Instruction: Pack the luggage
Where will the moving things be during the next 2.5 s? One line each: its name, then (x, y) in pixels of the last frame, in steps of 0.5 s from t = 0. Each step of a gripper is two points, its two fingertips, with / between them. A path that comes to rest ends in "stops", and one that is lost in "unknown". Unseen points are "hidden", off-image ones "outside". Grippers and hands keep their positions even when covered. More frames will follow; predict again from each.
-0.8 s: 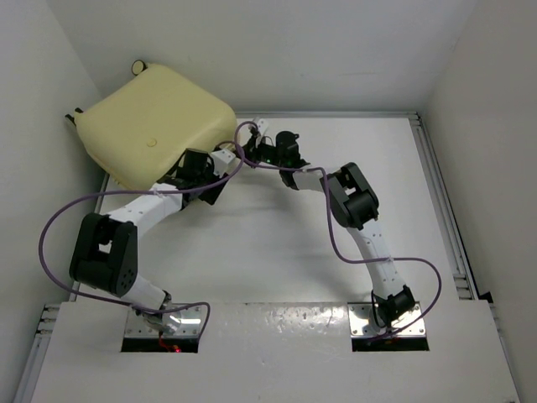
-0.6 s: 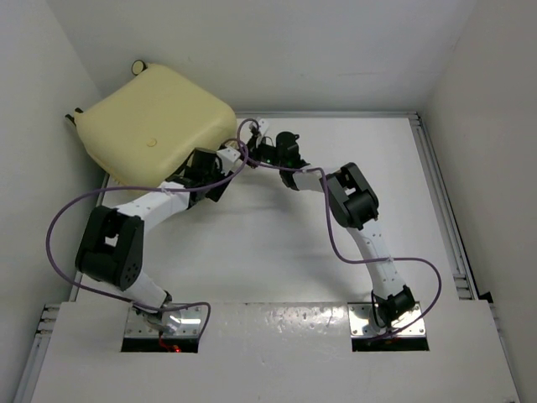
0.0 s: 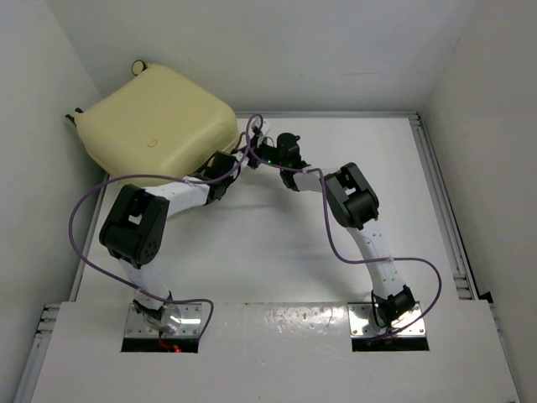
pale yellow hard-shell suitcase: (154, 126) (159, 148) (163, 162) (159, 157) (148, 152) (147, 154)
robot's left gripper: (209, 185)/(211, 186) (204, 218)/(206, 221) (199, 238)/(200, 241) (196, 230)/(197, 233) (201, 203)/(209, 219) (216, 124)/(240, 145)
robot's right gripper: (232, 153)/(232, 153) (239, 180)/(239, 180) (254, 192)/(254, 192) (247, 160)/(247, 160) (252, 157)/(264, 145) (310, 125)/(335, 109)

